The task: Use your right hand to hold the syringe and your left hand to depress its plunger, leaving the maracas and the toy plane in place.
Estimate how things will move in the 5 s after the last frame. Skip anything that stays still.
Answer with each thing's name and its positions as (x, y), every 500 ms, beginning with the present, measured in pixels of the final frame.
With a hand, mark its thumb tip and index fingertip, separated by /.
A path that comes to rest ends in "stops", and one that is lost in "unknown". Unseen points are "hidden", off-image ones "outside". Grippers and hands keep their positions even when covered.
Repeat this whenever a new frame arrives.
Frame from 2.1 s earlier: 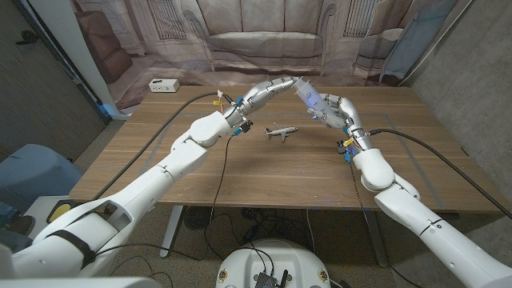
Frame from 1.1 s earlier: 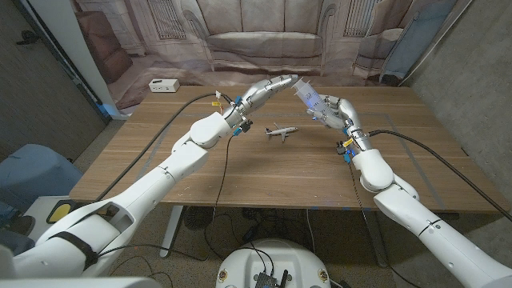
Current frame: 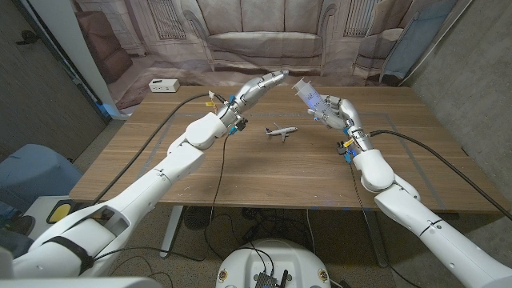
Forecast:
large clear syringe: (318, 105) (319, 105) (320, 105) (323, 105) (327, 105) (330, 108) (332, 111) (334, 115) (333, 120) (331, 125) (329, 130)
left robot hand: (282, 74)/(288, 72) (274, 72)/(279, 70) (266, 71)/(270, 70) (260, 71)/(264, 70) (256, 70)/(259, 69) stops
right robot hand: (308, 110)/(319, 96) (309, 111)/(320, 96) (309, 111)/(321, 96) (313, 111)/(324, 96) (317, 112)/(328, 96) (320, 114)/(331, 98) (322, 118)/(333, 102) (324, 122)/(334, 106) (325, 128)/(334, 111) (323, 133)/(332, 116) (321, 138)/(330, 120)

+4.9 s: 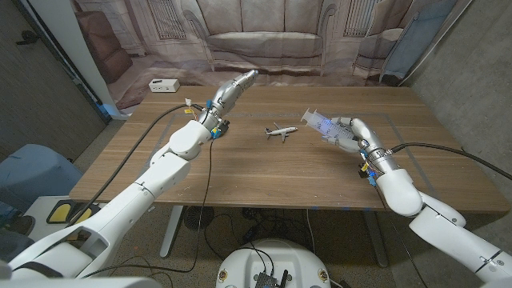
large clear syringe: (330, 130) (328, 134) (327, 138) (328, 144) (329, 148) (330, 153) (331, 155) (332, 158) stops
right robot hand: (322, 137)/(330, 119) (321, 142)/(329, 123) (321, 147)/(328, 128) (322, 153)/(329, 134) (322, 157)/(328, 138) (325, 161)/(330, 142) (326, 164)/(330, 145) (326, 166)/(330, 147) stops

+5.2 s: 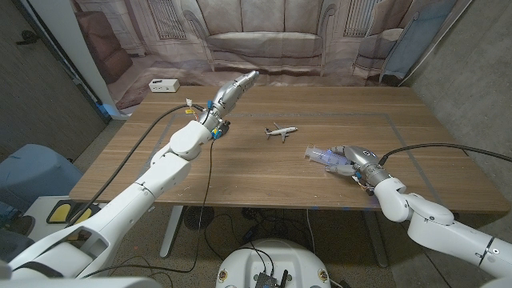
left robot hand: (254, 72)/(258, 72) (254, 72)/(258, 72) (250, 72)/(254, 72) (248, 72)/(253, 73) (245, 72)/(250, 72) (243, 72)/(248, 73) (241, 74)/(246, 75) (239, 75)/(243, 77) (233, 76)/(238, 78) (226, 78)/(232, 82) (213, 78)/(221, 83)
right robot hand: (326, 169)/(330, 149) (326, 167)/(330, 142) (323, 158)/(329, 138) (321, 147)/(329, 132) (320, 137)/(332, 122) (323, 127)/(335, 114) (328, 118)/(336, 108) (332, 110)/(338, 104) (338, 103)/(339, 100) (347, 94)/(340, 96) (350, 92)/(338, 97)

